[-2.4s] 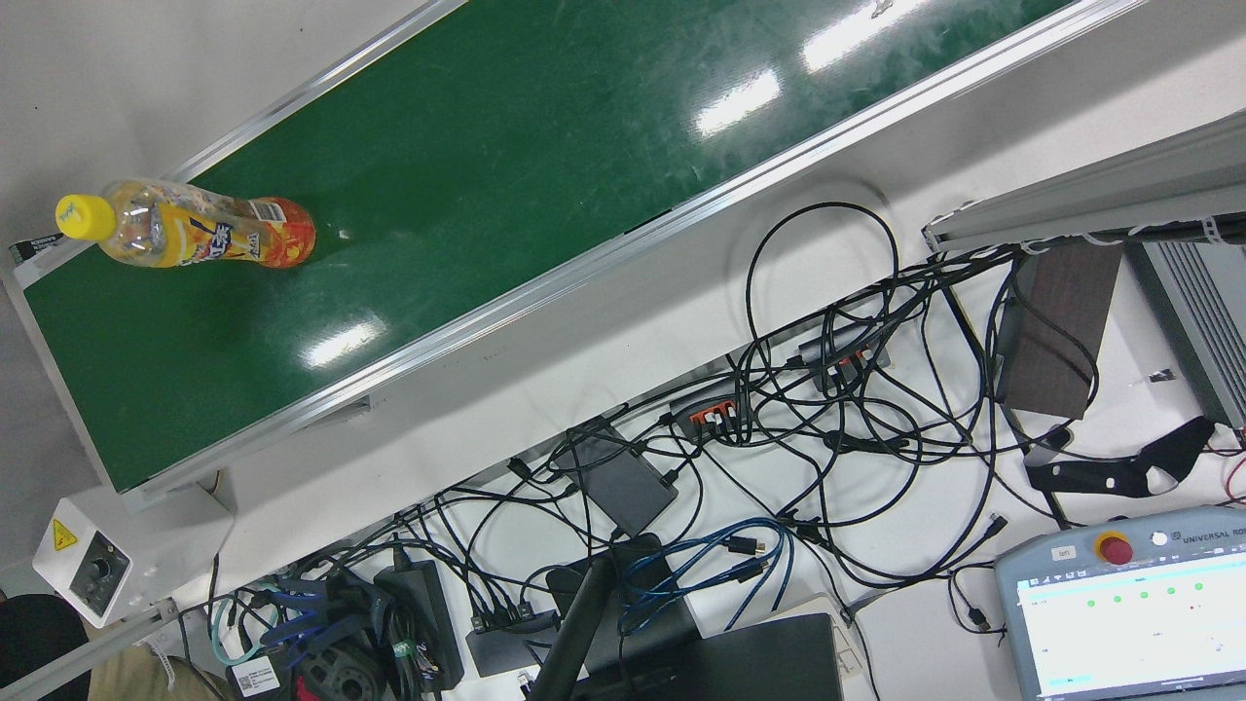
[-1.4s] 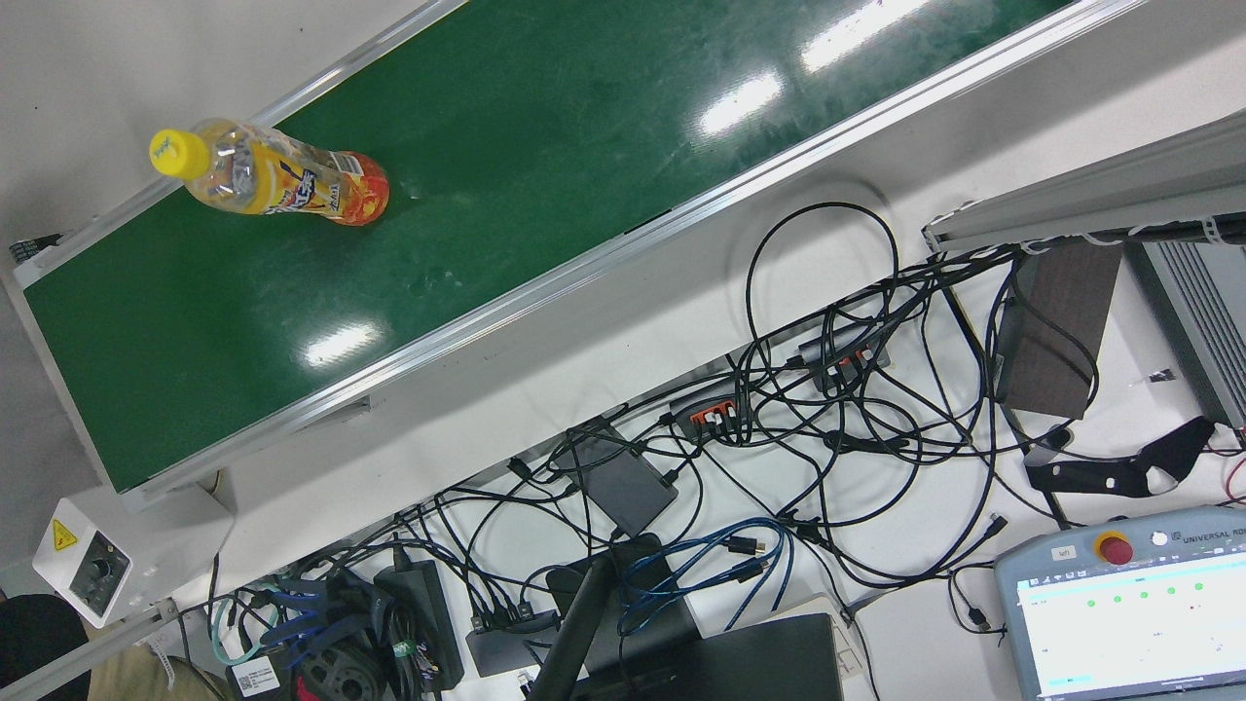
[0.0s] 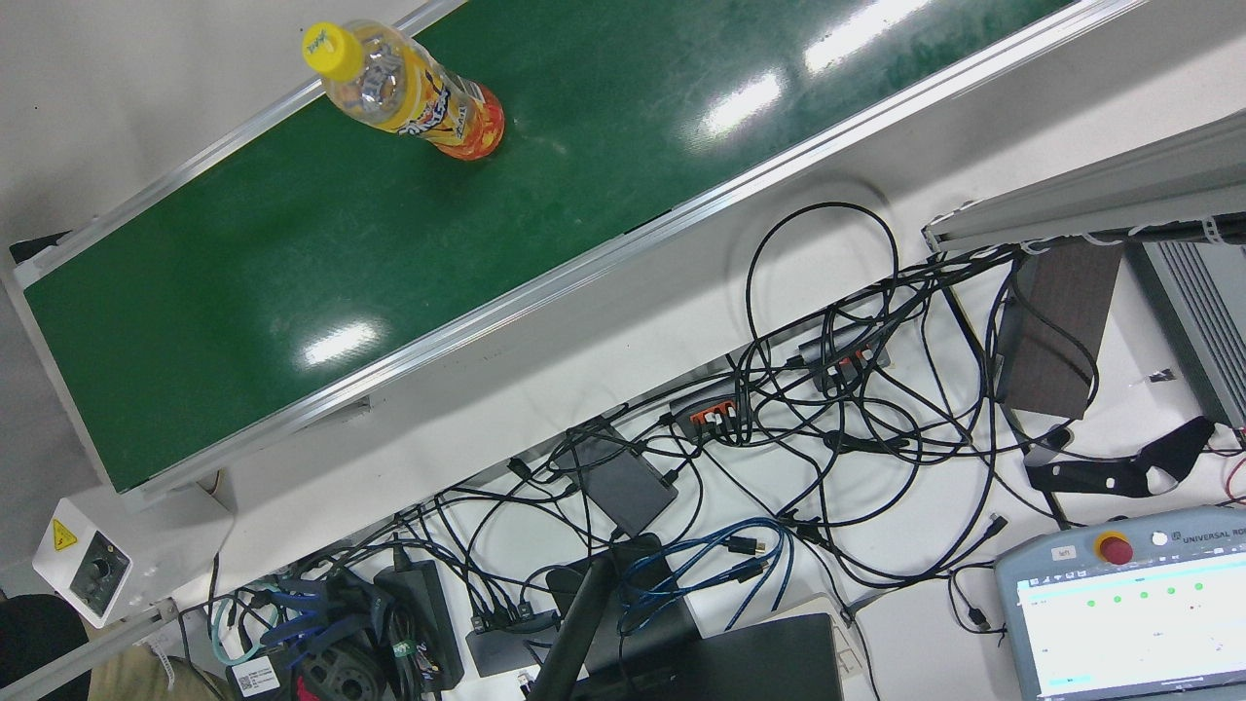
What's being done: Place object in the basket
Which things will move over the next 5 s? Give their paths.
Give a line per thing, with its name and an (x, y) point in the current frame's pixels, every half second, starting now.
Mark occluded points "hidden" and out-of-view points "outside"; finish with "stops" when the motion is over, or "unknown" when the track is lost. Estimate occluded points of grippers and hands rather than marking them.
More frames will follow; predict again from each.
iced tea bottle with yellow cap: (409, 92) (465, 62) (525, 38) (588, 20) (648, 5) (699, 1) hidden hidden hidden hidden hidden

